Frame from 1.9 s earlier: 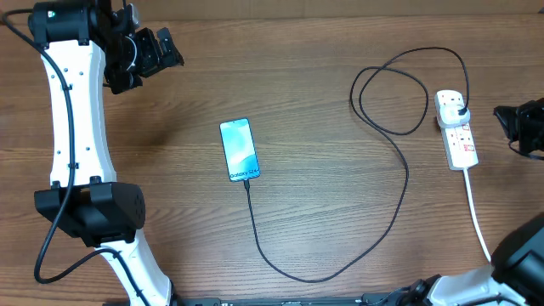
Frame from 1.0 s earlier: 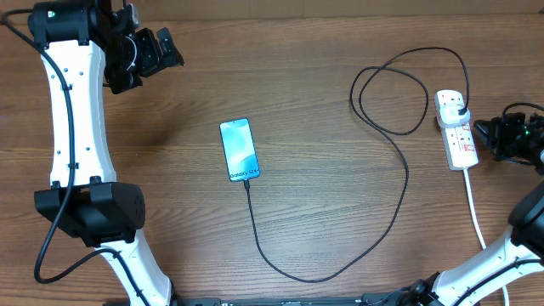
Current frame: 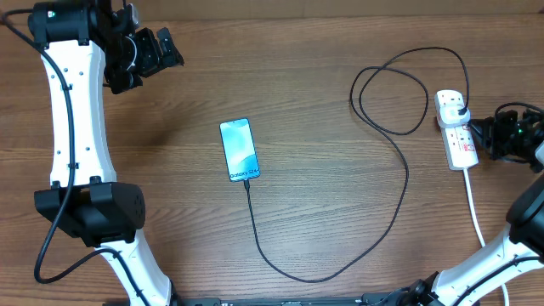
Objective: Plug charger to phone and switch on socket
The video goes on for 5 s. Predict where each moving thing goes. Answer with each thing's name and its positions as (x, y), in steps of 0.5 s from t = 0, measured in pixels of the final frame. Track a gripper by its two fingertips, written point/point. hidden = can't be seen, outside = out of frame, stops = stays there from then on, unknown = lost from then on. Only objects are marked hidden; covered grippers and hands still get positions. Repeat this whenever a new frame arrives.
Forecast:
robot's right gripper: (470, 123)/(470, 123) (467, 125)/(467, 125) (466, 126)/(466, 126) (465, 126)/(465, 126) (462, 128)/(462, 128) (461, 128)/(461, 128) (506, 126)/(506, 126) (473, 100)/(474, 101) (408, 125)/(410, 125) (404, 129)/(414, 133) (398, 124)/(439, 138)

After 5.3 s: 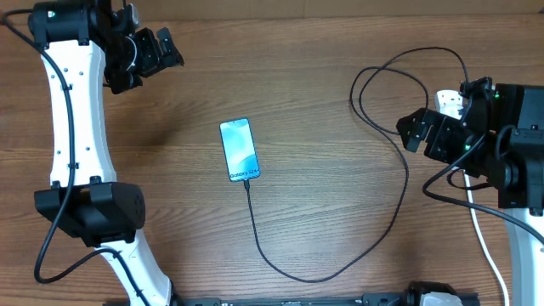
robot's left gripper: (144, 81)/(182, 62) (144, 81)/(182, 62) (144, 81)/(182, 62) (144, 81)/(182, 62) (144, 81)/(182, 62) (144, 81)/(182, 62) (144, 81)/(182, 62) (144, 81)/(182, 62) (148, 81)/(187, 62) (132, 98)/(177, 79) (129, 173)/(176, 157)
robot's right gripper: (400, 126)/(443, 139) (401, 105)/(449, 105) (393, 135)/(442, 127) (385, 166)/(433, 156) (383, 172)/(430, 162) (378, 176)/(423, 167) stops

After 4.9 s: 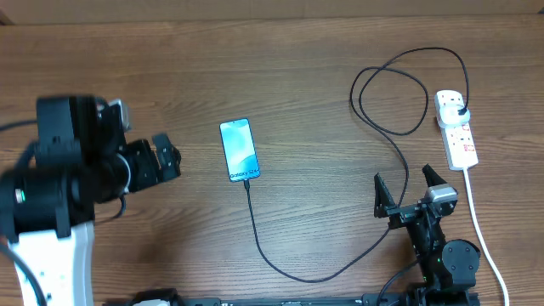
robot's left gripper: (130, 173)/(178, 156) (134, 171)/(180, 160) (137, 158)/(187, 162) (140, 158)/(192, 169) (148, 168)/(197, 179) (152, 174)/(199, 184) stops

